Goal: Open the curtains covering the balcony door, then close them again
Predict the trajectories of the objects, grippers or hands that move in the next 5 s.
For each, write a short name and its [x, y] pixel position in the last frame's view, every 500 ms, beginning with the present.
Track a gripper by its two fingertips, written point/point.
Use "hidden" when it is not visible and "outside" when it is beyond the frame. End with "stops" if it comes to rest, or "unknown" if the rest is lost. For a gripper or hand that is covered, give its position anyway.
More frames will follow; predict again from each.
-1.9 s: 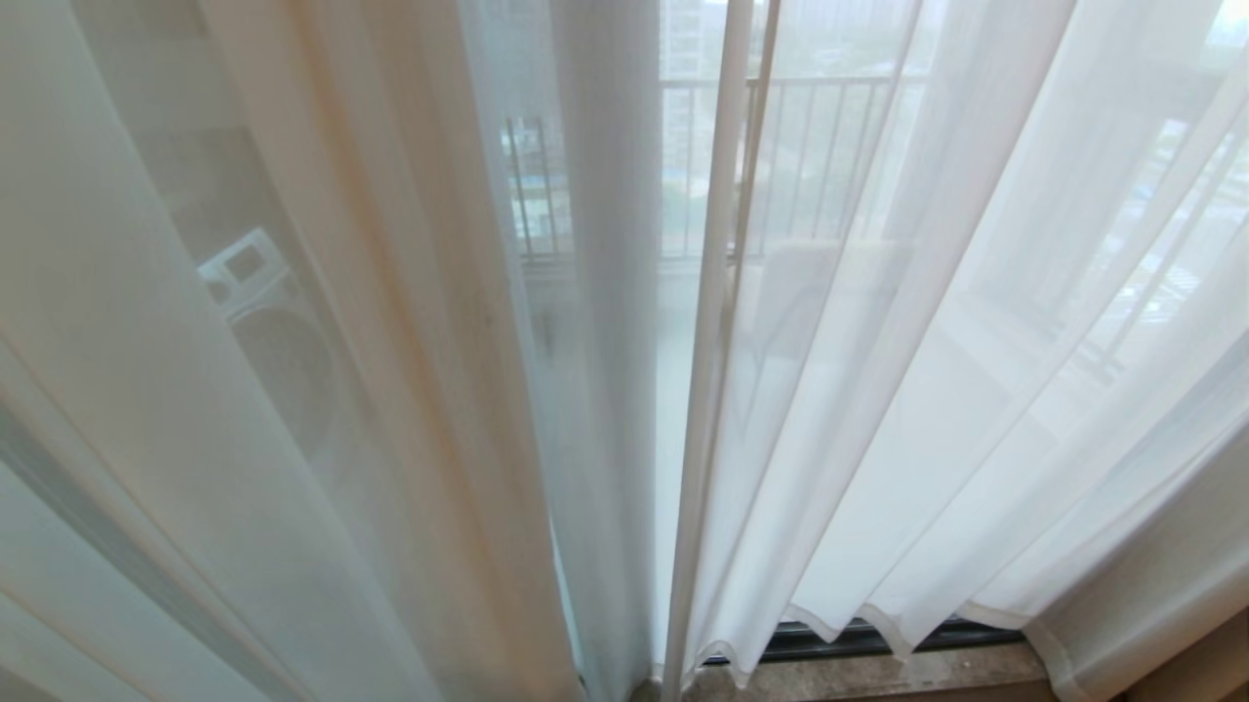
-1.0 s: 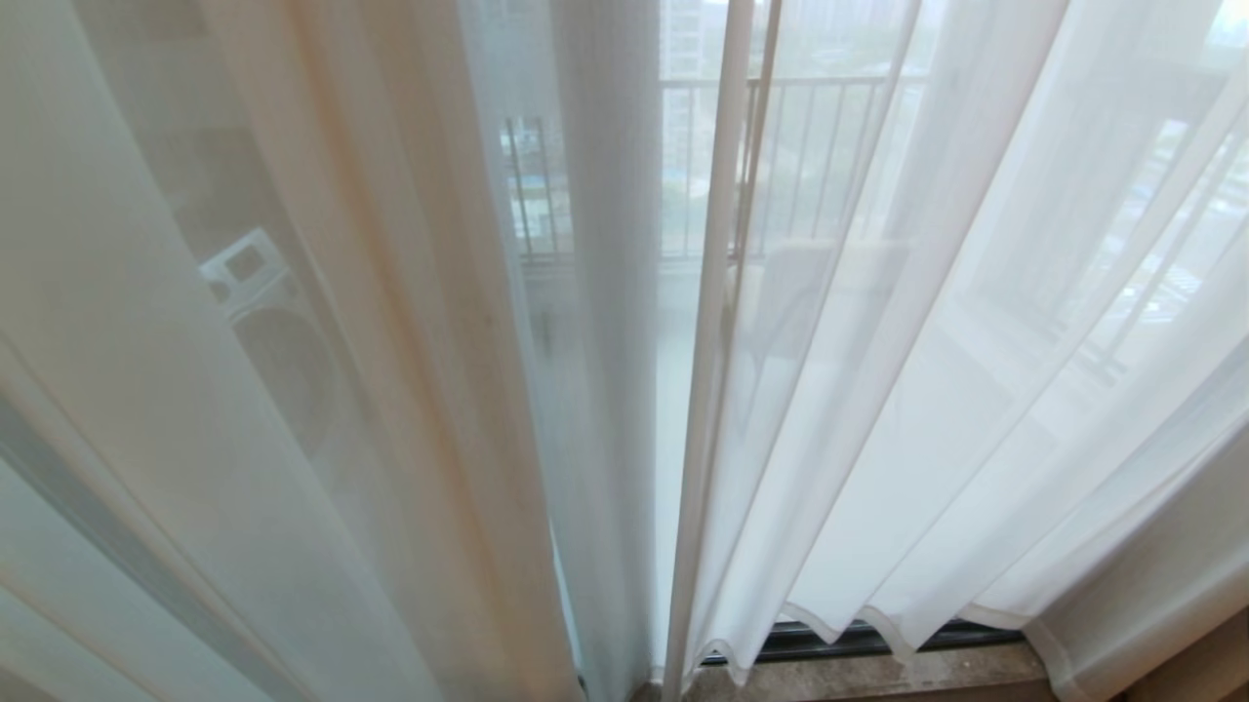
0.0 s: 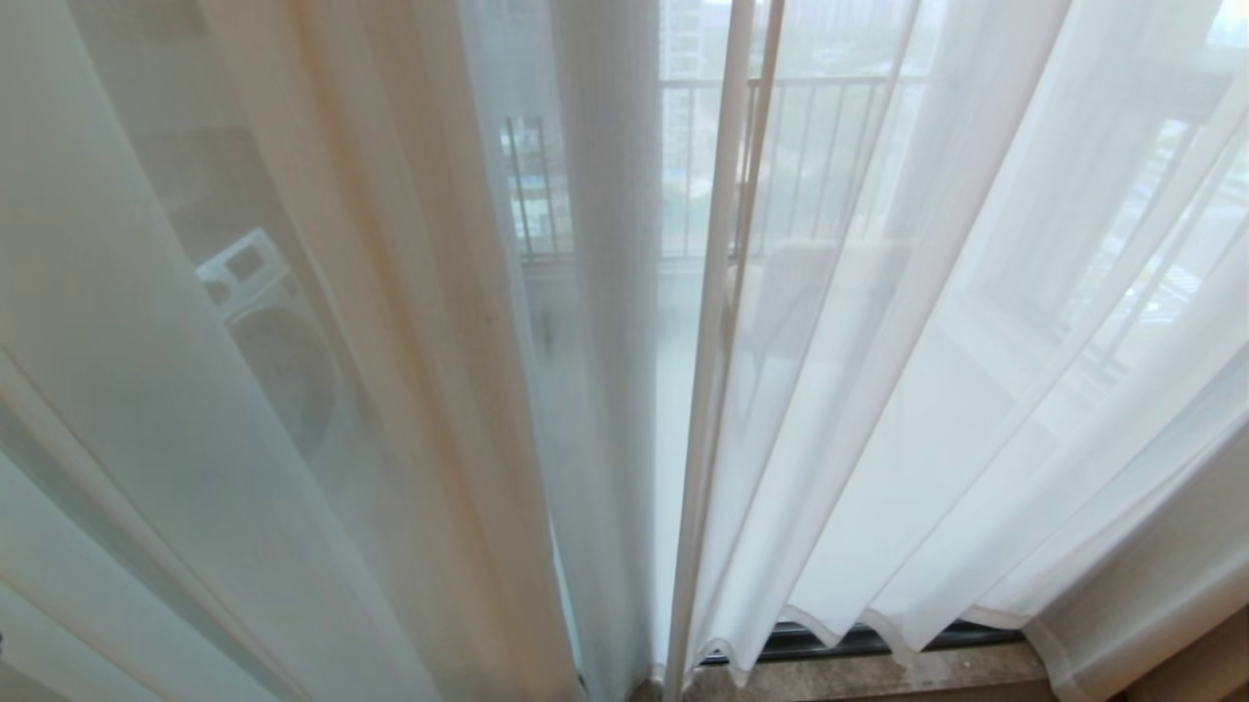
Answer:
black gripper: outside outside outside [416, 350]/[475, 409] [386, 330]/[479, 373] [357, 311]/[483, 338] [340, 289]/[490, 303] [358, 262]/[504, 270] [376, 235]/[518, 237] [392, 227]/[529, 227] [408, 231]/[539, 232]

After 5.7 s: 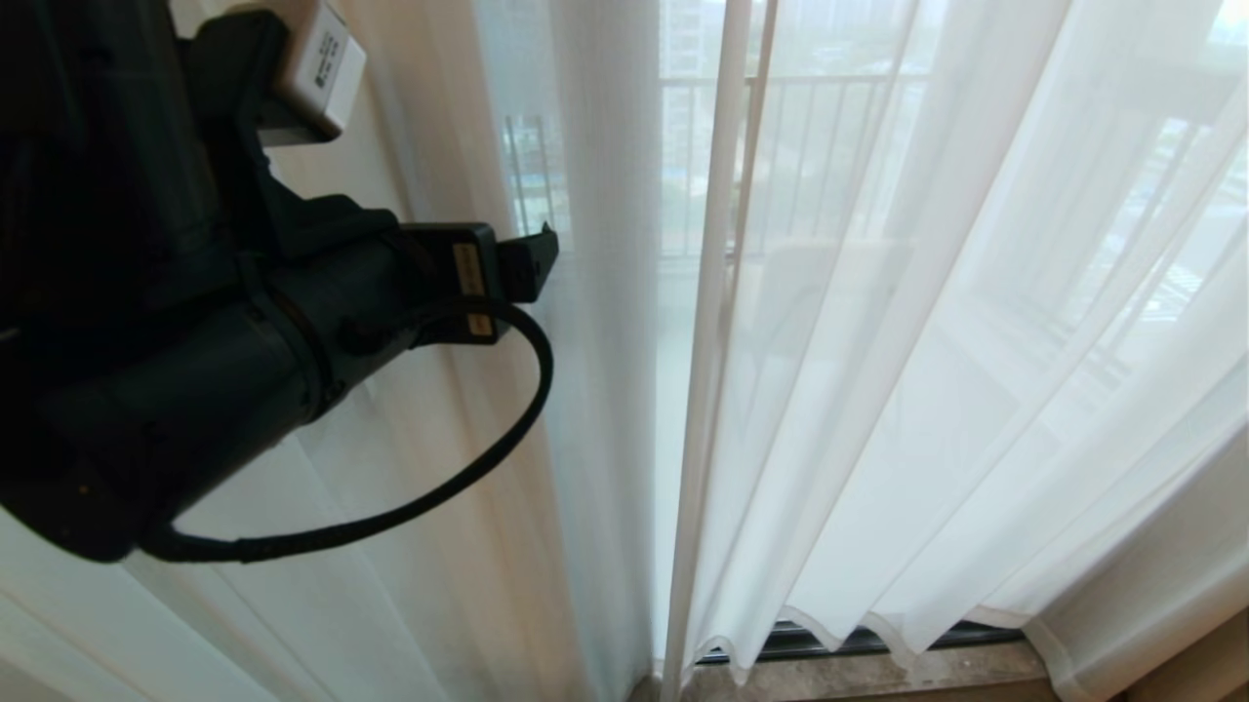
sheer white curtain: [273, 359] [270, 360] [261, 365] [250, 373] [231, 382] [220, 389] [206, 398] [189, 412] [172, 427] [158, 438] [149, 444]
sheer white curtain: [771, 312] [771, 312] [770, 312] [766, 312] [760, 311] [756, 309] [752, 308] [749, 307] stops
black gripper: [429, 236]/[552, 238] [460, 245]/[506, 244] [452, 255]/[467, 253] [418, 254]/[434, 252] [348, 245]/[364, 243] [276, 242]/[292, 240] [217, 250]/[232, 248] [166, 268]/[182, 266] [116, 286]/[131, 283] [75, 299]/[90, 295] [51, 303]/[67, 299]

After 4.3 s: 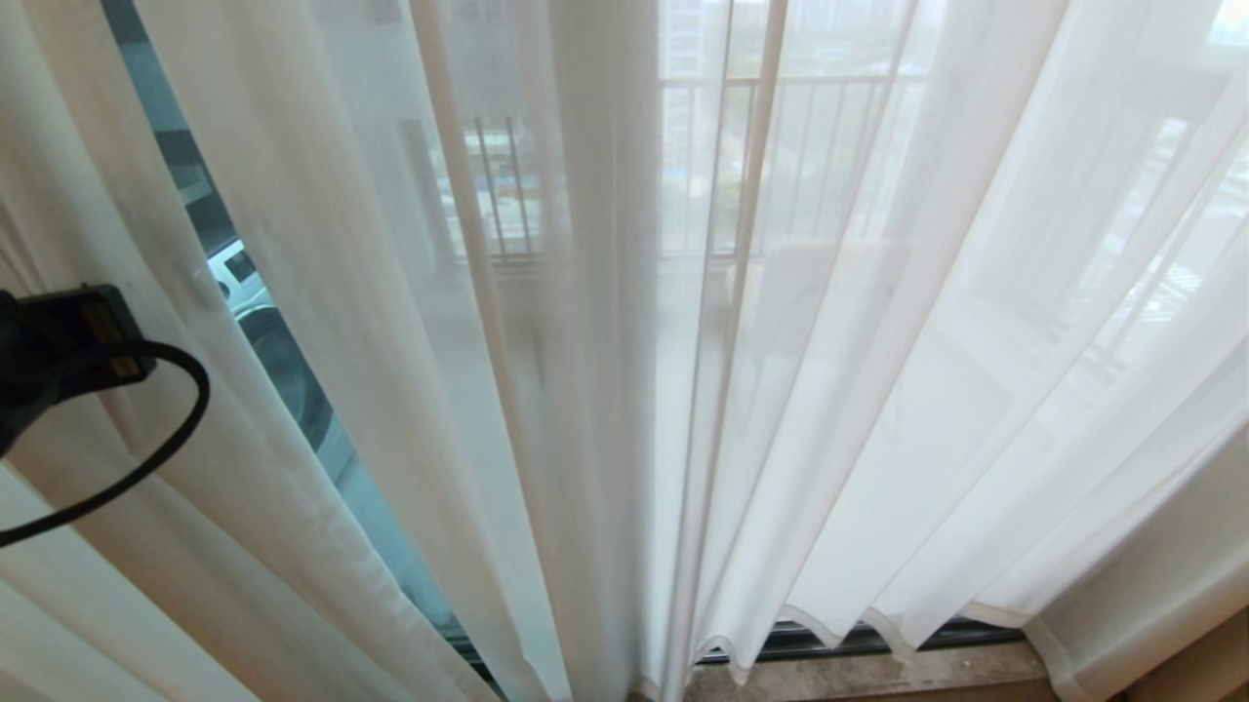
sheer white curtain: [160, 437] [152, 442] [143, 449] [136, 458] [135, 460] [141, 451] [146, 445] [148, 443] [149, 442] [152, 438] [158, 430]
sheer white curtain: [744, 306] [740, 306] [740, 306] [740, 306] [740, 306] [740, 306] [740, 306] [740, 306] [752, 309] [788, 314] [858, 321]
black gripper: [82, 298]/[98, 294] [59, 301]/[75, 297] [38, 307]/[54, 304] [27, 319]/[43, 315] [32, 322]/[48, 318] [46, 312]/[62, 308] [56, 306]/[72, 302] stops

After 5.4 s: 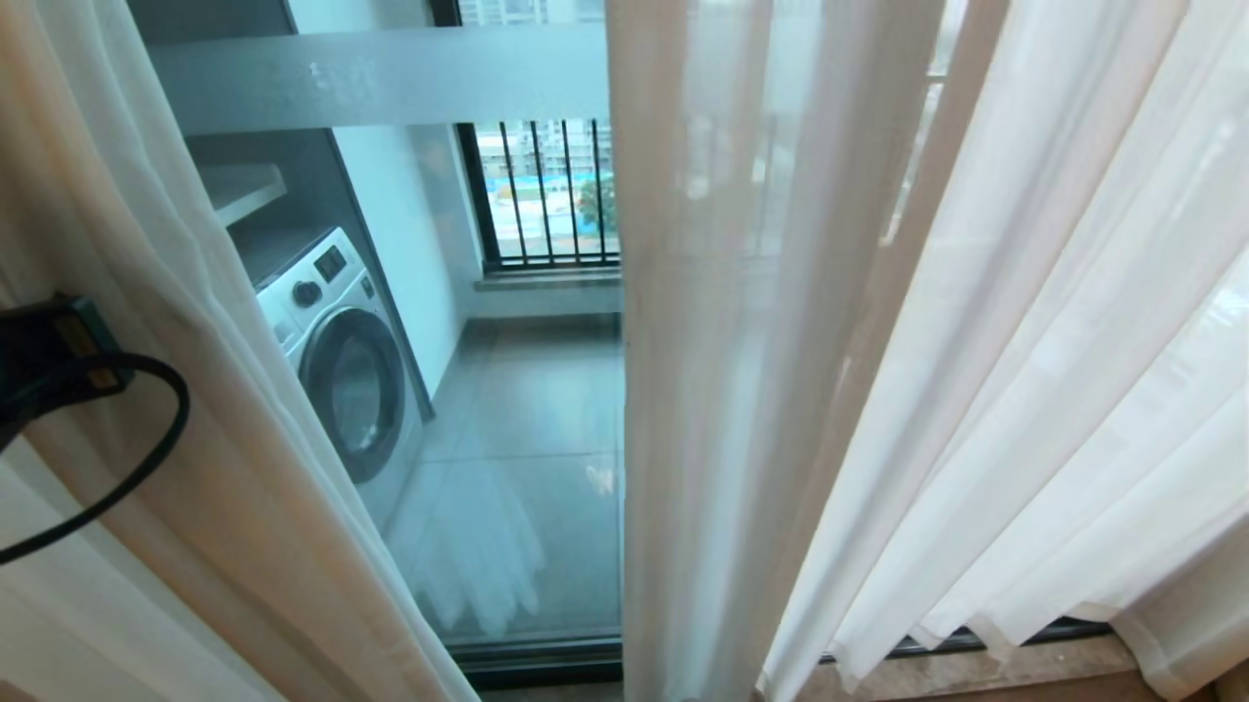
sheer white curtain: [162, 423] [160, 423] [160, 421] [155, 424] [145, 433] [140, 439] [143, 437] [143, 437] [140, 438] [132, 449] [122, 467]
sheer white curtain: [913, 326] [983, 340] [1049, 363] [1093, 405] [1112, 425] stops
black gripper: [53, 306]/[68, 302] [47, 308]/[63, 304] [45, 310]/[61, 306] [42, 313]/[58, 309] [43, 315]/[59, 311] [41, 318]/[56, 314] [35, 319]/[51, 315] [35, 318]/[51, 314] [23, 321]/[38, 317] [5, 336]/[10, 332] outside

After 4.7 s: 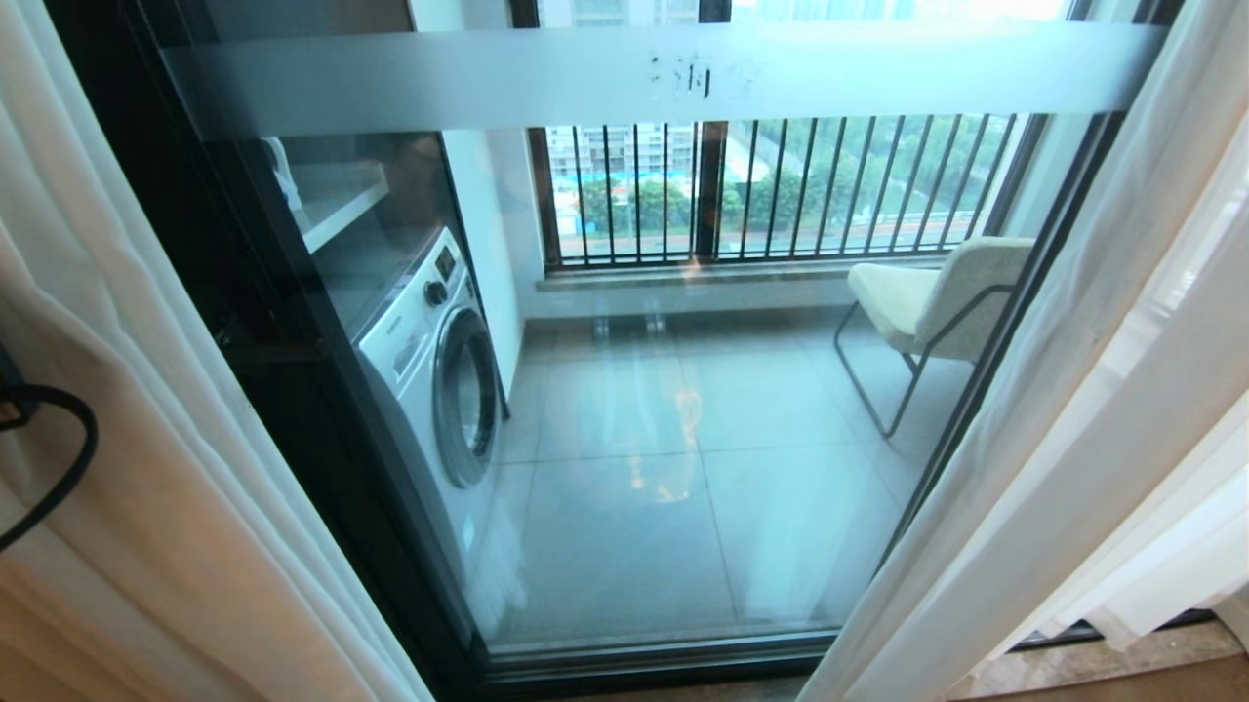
sheer white curtain: [129, 454] [118, 473] [111, 484] [102, 502] [90, 540] [86, 562] [81, 589] [80, 613] [80, 628] stops

